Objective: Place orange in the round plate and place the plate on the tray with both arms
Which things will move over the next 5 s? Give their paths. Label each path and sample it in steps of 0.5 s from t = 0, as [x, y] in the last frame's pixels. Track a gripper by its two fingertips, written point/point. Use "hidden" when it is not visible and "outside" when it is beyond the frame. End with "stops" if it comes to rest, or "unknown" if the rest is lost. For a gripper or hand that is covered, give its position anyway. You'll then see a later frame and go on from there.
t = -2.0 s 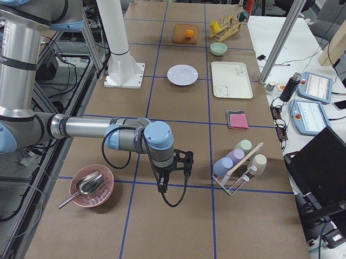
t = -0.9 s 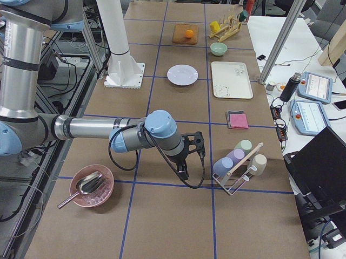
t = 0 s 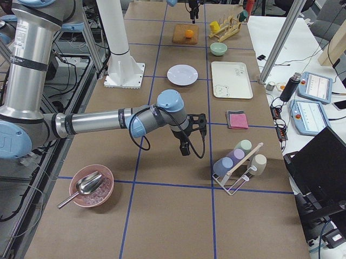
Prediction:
orange: [189, 33] [189, 33] [189, 33] [189, 34] [188, 43] [186, 51] [182, 68] [182, 72] stops
robot's left gripper: [197, 20]/[194, 25] [193, 27]/[190, 32] [192, 31]/[189, 36] [191, 34]/[188, 39] [191, 34]/[188, 38] [190, 48]/[188, 53] [184, 68]/[183, 74] [184, 69]/[184, 76] [192, 45]/[190, 52] [205, 17]/[202, 23] outside/[202, 3]
robot's right gripper: [188, 136]/[188, 153] [187, 135]/[188, 151] [187, 135]/[188, 151] [187, 135]/[188, 152] [188, 132]/[189, 149] [189, 122]/[192, 138] [194, 107]/[195, 121] [192, 95]/[191, 109] [188, 80]/[184, 94] [181, 69]/[176, 82] [172, 69]/[165, 81]

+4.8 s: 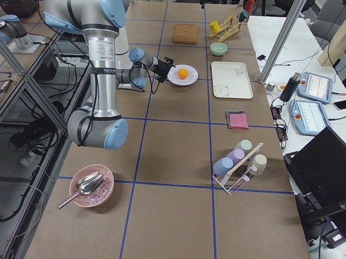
orange: [183, 73] [182, 73] [182, 73] [182, 73] [188, 73] [195, 73] [215, 69] [235, 66] [235, 69] [236, 71] [236, 73]
white round plate: [182, 75] [182, 75] [182, 75] [183, 75] [185, 73] [189, 71] [210, 69] [230, 67] [231, 70] [231, 74] [232, 76]
robot's left gripper: [207, 5]/[203, 11] outside outside/[195, 0] outside/[194, 0] outside/[194, 0] outside/[194, 0] stops
robot's right gripper: [175, 68]/[169, 81] [170, 71]/[163, 83] [172, 76]/[165, 85] [177, 78]/[172, 86] [178, 79]/[177, 80] [184, 73]/[183, 73] [203, 64]/[202, 65] [223, 70]/[223, 70] [223, 74]/[220, 78] [219, 71]/[213, 82] [223, 91]/[222, 103]

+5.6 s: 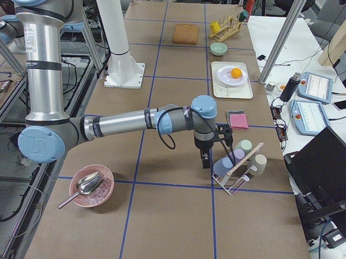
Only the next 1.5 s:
robot's right gripper: [203, 150]/[205, 167] [184, 167]/[184, 186] [182, 169]/[181, 188] [180, 169]/[180, 189]

